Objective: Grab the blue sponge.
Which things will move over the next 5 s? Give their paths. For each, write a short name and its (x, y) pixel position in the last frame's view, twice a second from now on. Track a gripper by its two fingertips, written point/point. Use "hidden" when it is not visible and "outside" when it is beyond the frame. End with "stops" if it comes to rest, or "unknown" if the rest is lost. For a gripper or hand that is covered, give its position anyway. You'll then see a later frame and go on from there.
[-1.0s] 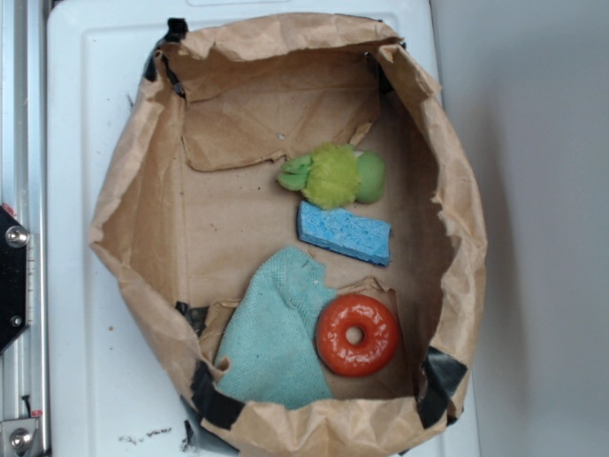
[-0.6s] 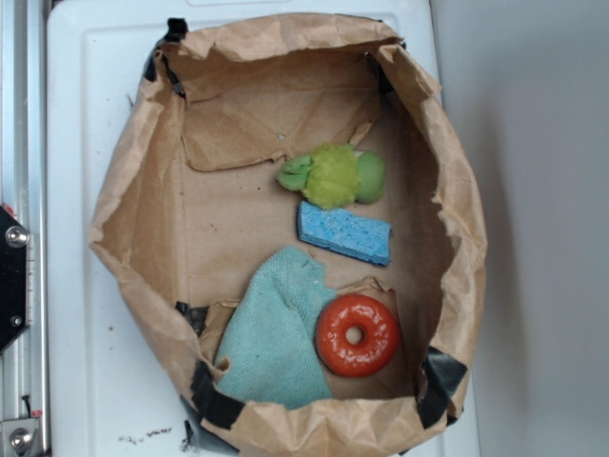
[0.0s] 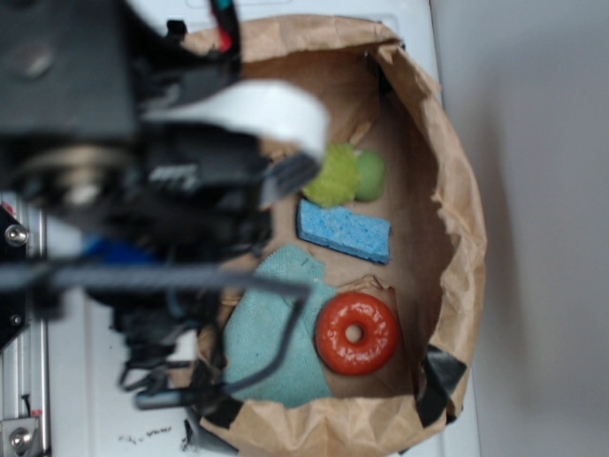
red toy donut: (357, 335) (357, 335) (357, 335) (357, 335) (357, 335) (358, 337) (362, 346) (366, 354) (367, 359) (367, 362) (367, 365)
black robot gripper: (195, 281)/(224, 195) (280, 236)/(312, 159) (318, 228)/(354, 157) (332, 238)/(367, 171) (340, 259)/(369, 192) (340, 265)/(368, 198) (340, 274)/(363, 203) (340, 282)/(357, 208) (352, 282)/(367, 210) (367, 280)/(382, 211) (383, 278)/(396, 211)

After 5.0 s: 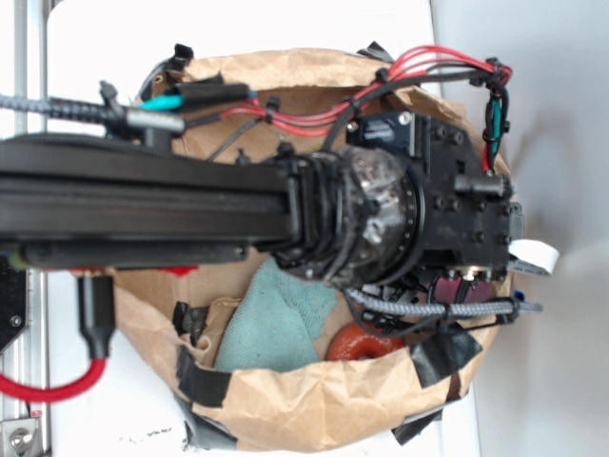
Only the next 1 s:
black robot gripper: (383, 278)/(396, 211) (386, 268)/(397, 215) (394, 240)/(401, 209)

